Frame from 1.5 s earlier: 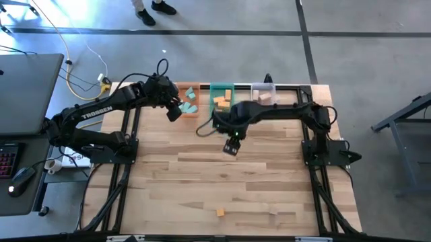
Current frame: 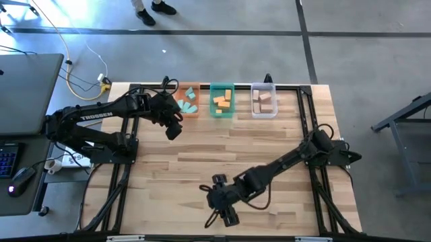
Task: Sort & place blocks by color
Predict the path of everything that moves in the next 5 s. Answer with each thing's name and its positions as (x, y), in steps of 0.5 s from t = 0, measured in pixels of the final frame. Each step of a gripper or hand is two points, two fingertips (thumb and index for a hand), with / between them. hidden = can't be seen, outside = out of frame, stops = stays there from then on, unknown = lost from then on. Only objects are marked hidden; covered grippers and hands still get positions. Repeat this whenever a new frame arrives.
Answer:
robot's left gripper: (178, 121)/(182, 127) (178, 121)/(182, 127) (177, 121)/(180, 127) (177, 121)/(180, 127) (177, 121)/(180, 127) (175, 120)/(179, 126) (176, 118)/(179, 124) (179, 116)/(182, 123) (183, 109)/(186, 117) (183, 104)/(186, 111) (183, 104)/(186, 111)
robot's right gripper: (215, 212)/(212, 199) (218, 220)/(215, 208) (219, 218)/(217, 207) (221, 218)/(219, 208) (218, 208)/(217, 203) (215, 178)/(215, 173) (213, 143)/(214, 138) (215, 108)/(218, 105) (218, 86)/(221, 84) (218, 94)/(221, 92) (218, 99)/(225, 95)

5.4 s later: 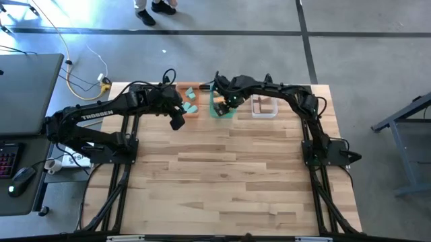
robot's right gripper: (224, 110)/(232, 106) (228, 123)/(236, 116) (241, 143)/(246, 133) (253, 153)/(257, 143) (275, 170)/(281, 161) (273, 191)/(278, 181) (271, 204)/(274, 192) (272, 215)/(273, 202) (271, 217)/(273, 204) (269, 214)/(271, 205) (269, 211)/(270, 207)

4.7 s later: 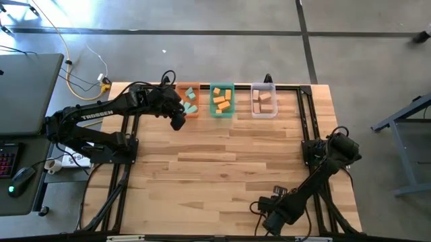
robot's left gripper: (182, 108)/(186, 114) (181, 108)/(185, 115) (184, 106)/(187, 113) (187, 103)/(190, 111) (186, 102)/(190, 109) (183, 98)/(187, 104) (168, 100)/(171, 107) (165, 110)/(167, 116) (161, 112)/(162, 118) (167, 116)/(168, 121) (170, 122)/(171, 128)
robot's right gripper: (271, 214)/(272, 207) (260, 203)/(262, 199) (239, 162)/(242, 159) (239, 125)/(242, 122) (254, 99)/(258, 97) (260, 105)/(264, 103) (255, 99)/(263, 96) (243, 88)/(251, 86) (233, 92)/(241, 88) (232, 93)/(239, 87) (259, 88)/(267, 82)

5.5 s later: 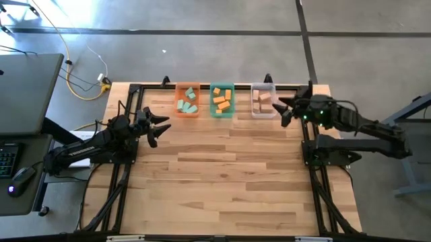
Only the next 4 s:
human hand: outside outside outside outside outside outside (1, 222)/(9, 225) (5, 205)/(14, 205) (10, 178)/(22, 171)
robot's right gripper: (272, 103)/(278, 98) (271, 121)/(275, 116) (273, 126)/(276, 120) stops

